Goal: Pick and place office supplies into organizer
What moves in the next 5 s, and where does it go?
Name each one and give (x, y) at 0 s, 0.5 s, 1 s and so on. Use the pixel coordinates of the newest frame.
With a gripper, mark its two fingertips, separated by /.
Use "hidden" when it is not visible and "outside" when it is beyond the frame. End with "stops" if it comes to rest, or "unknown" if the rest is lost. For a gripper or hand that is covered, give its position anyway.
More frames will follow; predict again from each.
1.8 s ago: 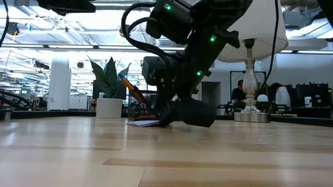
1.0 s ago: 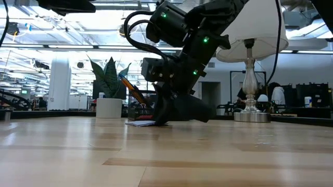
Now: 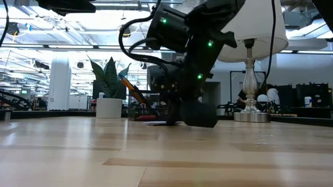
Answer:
small white notepad: (162, 123) (172, 111) (181, 99) (182, 92) (178, 90) (175, 95) (177, 102) (177, 105) (176, 108) (177, 111) (177, 114)
robot's right gripper: (169, 125)/(169, 125) (180, 110)/(180, 110) (188, 97)/(188, 97) (188, 87)/(188, 87) (181, 84)/(181, 84) (179, 89)/(179, 89) (180, 96)/(180, 96) (179, 97)/(179, 97) (176, 97)/(175, 95) (177, 98)/(176, 95) (197, 100)/(196, 97)

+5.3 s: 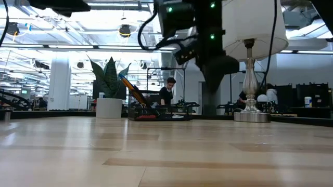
robot's left gripper: (92, 8)/(90, 7) outside (93, 13)/(91, 10) (88, 32)/(87, 29) (89, 32)/(87, 29) (87, 48)/(86, 47) (89, 46)/(88, 45) (87, 57)/(87, 55) (83, 69)/(83, 68) stops
robot's right gripper: (213, 94)/(211, 91) (198, 21)/(196, 23) outside (259, 26)/(251, 32) (259, 29)/(252, 35) outside (268, 26)/(260, 31) (259, 49)/(253, 53) stops

